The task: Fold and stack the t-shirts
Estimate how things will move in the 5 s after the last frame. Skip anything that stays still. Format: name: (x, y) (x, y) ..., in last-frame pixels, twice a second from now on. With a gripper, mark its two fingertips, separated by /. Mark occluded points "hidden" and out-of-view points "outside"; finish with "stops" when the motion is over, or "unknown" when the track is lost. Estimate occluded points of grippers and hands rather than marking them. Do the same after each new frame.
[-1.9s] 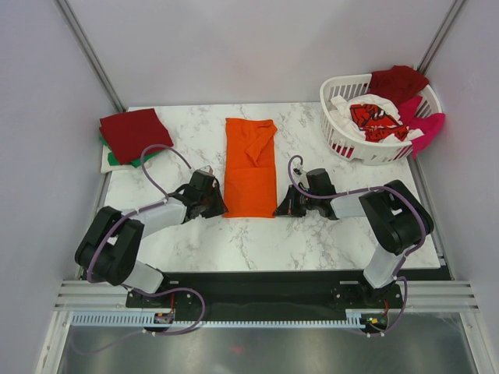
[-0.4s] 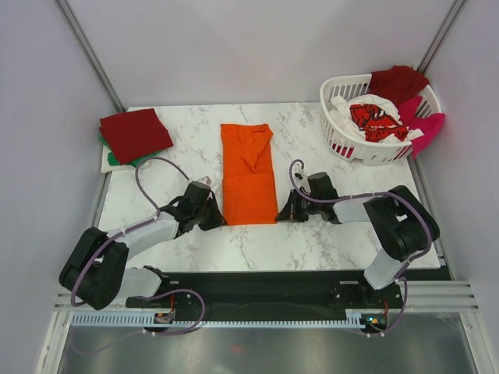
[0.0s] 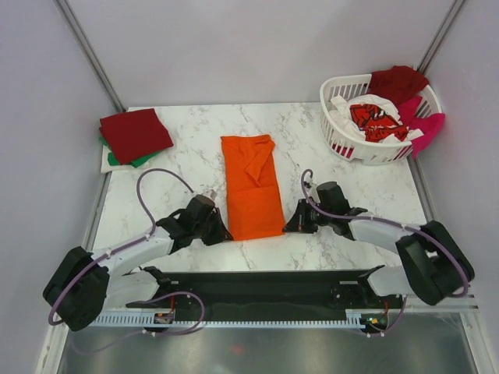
orange t-shirt: (253, 188) (252, 187) (250, 174) (251, 173) (252, 170) (251, 161) (251, 161) (250, 161) (255, 163) (258, 172) (257, 173)
robot's left gripper: (232, 237)/(232, 237) (234, 226)/(234, 226) (232, 184)/(232, 184) (226, 163)/(226, 163) (225, 154)/(225, 154) (221, 152)/(223, 151) (211, 143)/(223, 134) (221, 182)/(233, 176) (235, 173)/(246, 170) (240, 192)/(250, 190) (243, 184)/(253, 182)
robot's right gripper: (284, 230)/(284, 230) (285, 214)/(285, 214) (277, 173)/(277, 173) (273, 151)/(273, 151) (267, 141)/(267, 141) (260, 134)/(270, 139) (275, 128)/(282, 130) (276, 167)/(276, 167) (280, 184)/(280, 184) (284, 165)/(284, 165) (265, 147)/(265, 147)

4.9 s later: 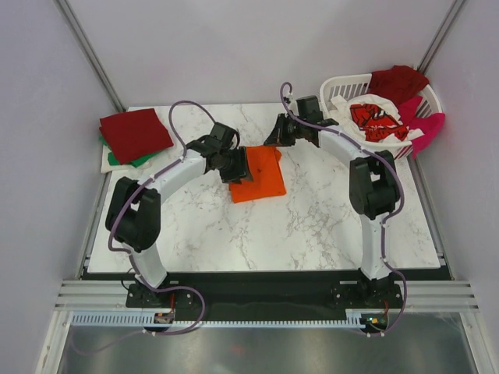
orange t-shirt: (257, 174) (260, 170) (262, 168) (261, 169) (261, 169) (261, 169) (262, 169) (264, 172) (229, 159) (190, 136) (161, 115)
robot's left gripper: (242, 183)/(253, 180) (242, 205)/(251, 204) (236, 208)/(245, 207) (219, 157)/(232, 153) (235, 149)/(246, 146) (232, 157)/(245, 154) (242, 154)/(246, 153) (247, 155)/(247, 155) (216, 136)/(216, 136) (188, 115)/(188, 115) (148, 87)/(148, 87)
robot's right gripper: (266, 144)/(266, 144) (278, 152)/(278, 152) (276, 152)/(277, 153) (286, 146)/(295, 148) (277, 197)/(287, 196) (279, 196)/(289, 195) (281, 201)/(292, 199) (281, 199)/(292, 198) (283, 199)/(293, 197) (284, 202)/(294, 199) (283, 203)/(294, 201)

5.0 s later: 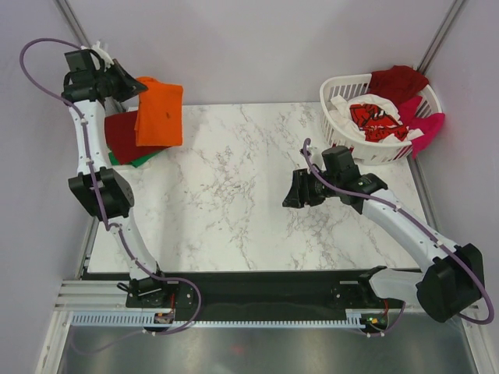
orange t-shirt: (159, 113) (137, 134) (134, 134) (132, 134) stops
robot's left gripper: (145, 88)/(145, 88) (118, 117)/(118, 116) (104, 129)/(120, 114) (94, 149)/(110, 131) (91, 166)/(100, 145) (112, 123)/(112, 123) (120, 123)/(120, 123) (91, 116)/(104, 106) (116, 114)/(135, 101) (140, 152)/(162, 146) (145, 191)/(169, 184)
robot's right gripper: (283, 204)/(294, 201) (283, 206)/(294, 204) (283, 208)/(294, 206) (283, 207)/(294, 205) (283, 206)/(294, 202) (284, 206)/(296, 203) (279, 208)/(292, 206) (277, 210)/(290, 208) (277, 200)/(291, 197) (284, 203)/(300, 195) (294, 209)/(307, 197)

